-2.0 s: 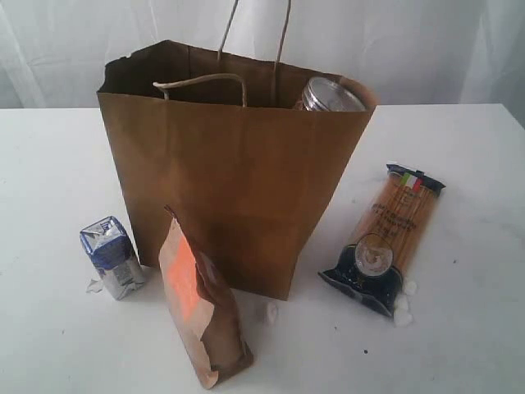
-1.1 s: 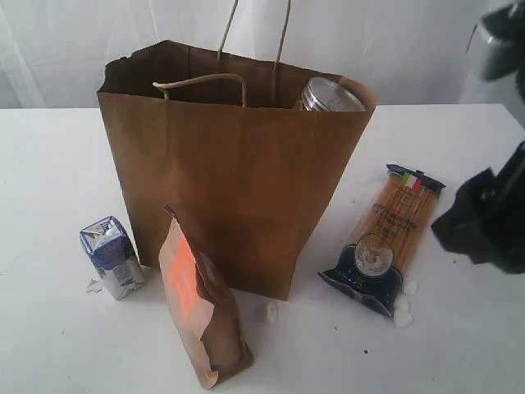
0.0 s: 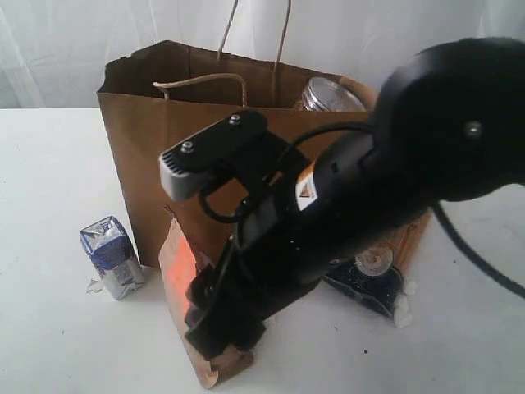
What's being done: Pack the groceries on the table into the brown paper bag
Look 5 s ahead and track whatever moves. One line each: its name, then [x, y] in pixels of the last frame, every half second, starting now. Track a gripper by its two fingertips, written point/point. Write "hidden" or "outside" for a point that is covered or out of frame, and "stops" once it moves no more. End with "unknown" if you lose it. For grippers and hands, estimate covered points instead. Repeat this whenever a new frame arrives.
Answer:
brown pouch with orange label: [203, 302] [203, 302] [160, 294] [158, 147] [156, 0] [171, 25] [191, 42] [194, 54] [186, 67] [185, 72] [185, 72]
robot's right gripper: [194, 330]/[246, 268] [164, 328]/[204, 280] [157, 287]/[162, 281] outside outside outside [192, 11]/[196, 6] [200, 43]/[204, 39] [182, 84]/[187, 80] [164, 89]/[212, 46] [176, 54]/[228, 9]

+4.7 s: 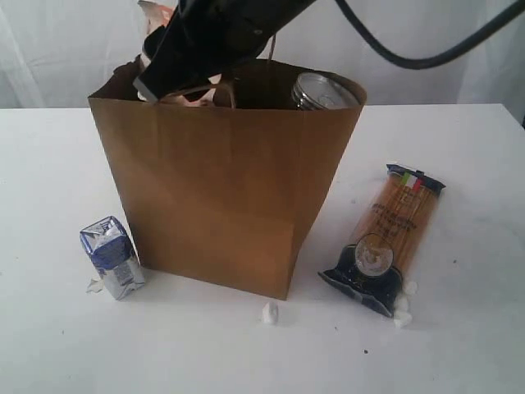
small blue and white carton: [112, 258] [112, 258] [112, 258] [112, 258] [112, 258] [112, 258] [111, 259] [110, 260] [109, 261] [95, 236] [58, 172]
robot's right gripper: [166, 82]/[215, 39] [194, 17]/outside outside/[43, 15] outside/[65, 192] [41, 253]/[105, 217] [62, 270]/[118, 233] [73, 262]/[125, 226] [72, 267]/[122, 232] [64, 266]/[118, 226] [75, 270]/[112, 241] [38, 265]/[79, 232]

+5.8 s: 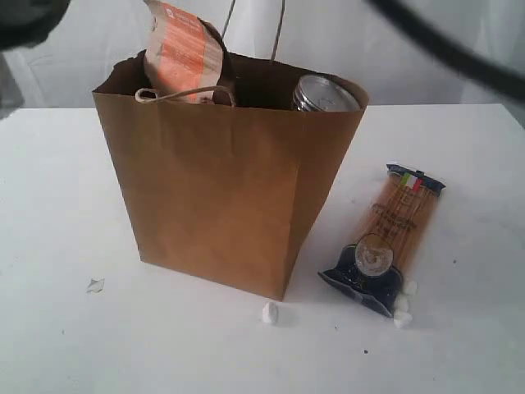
brown pouch with orange label: [189, 70] [189, 70] [189, 70] [189, 70] [189, 70] [189, 70] [189, 70] [179, 75] [169, 81] [182, 79] [171, 81]
small blue and white carton: [0, 70] hidden hidden [232, 0] [226, 4] [227, 12] [249, 36] [251, 60] [254, 84] [264, 90] hidden
robot's right gripper: outside outside outside outside outside outside [215, 24]/outside [237, 57]/[276, 24] [225, 79]/[265, 50] [233, 75]/[276, 56] [222, 92]/[266, 79]

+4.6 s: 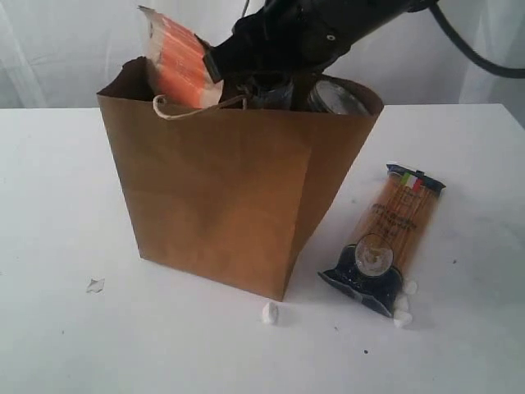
brown pouch with orange label: [186, 78] [167, 82] [167, 82] [167, 82] [179, 82] stops
small blue and white carton: [267, 90] hidden hidden hidden [252, 125] stops
robot's right gripper: [241, 72]/[283, 54] [220, 103]/[262, 89] [219, 112]/[260, 99] [215, 110]/[261, 93] [208, 105]/[265, 82] [210, 54]/[272, 31] outside [466, 193]/[491, 173] [348, 312]/[384, 278] [269, 311]/[321, 297] [240, 340]/[289, 330]

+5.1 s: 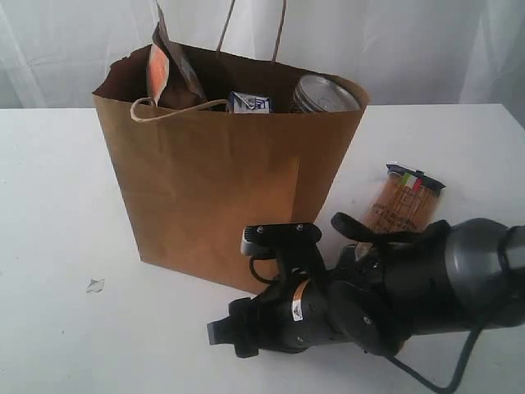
robot's right gripper: [235, 335]/[284, 325] [246, 338]/[270, 329] [252, 364]/[287, 326] [238, 337]/[263, 292] [234, 339]/[260, 295] [238, 344]/[264, 301] [244, 334]/[277, 300] [240, 337]/[265, 312] [253, 330]/[259, 323] [284, 347]/[290, 341] [277, 204]/[284, 198]

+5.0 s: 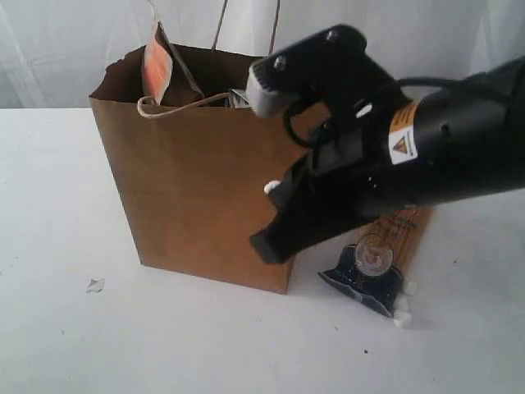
small white marshmallow-like piece: [273, 189] [257, 66] hidden hidden hidden hidden hidden hidden hidden hidden hidden
robot's right gripper: [277, 204]/[284, 198] [268, 66]/[275, 61] [238, 55]/[245, 50] [232, 70]/[239, 67] [226, 86]/[233, 84] [207, 90]/[248, 76] [217, 36]/[265, 23] [308, 87]/[360, 65] [414, 208]/[463, 175] [434, 287]/[479, 268] [413, 291]/[443, 277]

